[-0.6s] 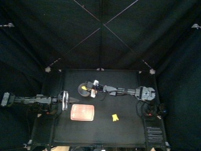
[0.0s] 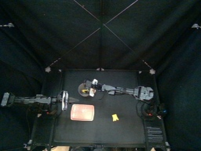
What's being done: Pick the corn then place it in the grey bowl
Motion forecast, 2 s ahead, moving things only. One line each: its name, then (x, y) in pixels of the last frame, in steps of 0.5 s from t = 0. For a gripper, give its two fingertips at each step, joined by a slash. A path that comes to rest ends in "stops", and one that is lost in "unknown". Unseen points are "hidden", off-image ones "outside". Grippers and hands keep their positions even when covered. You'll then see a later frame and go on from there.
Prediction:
right gripper: (83, 93)/(86, 85) (97, 100)/(96, 91) (109, 105)/(109, 96) (118, 109)/(118, 100) (119, 110)/(118, 101)

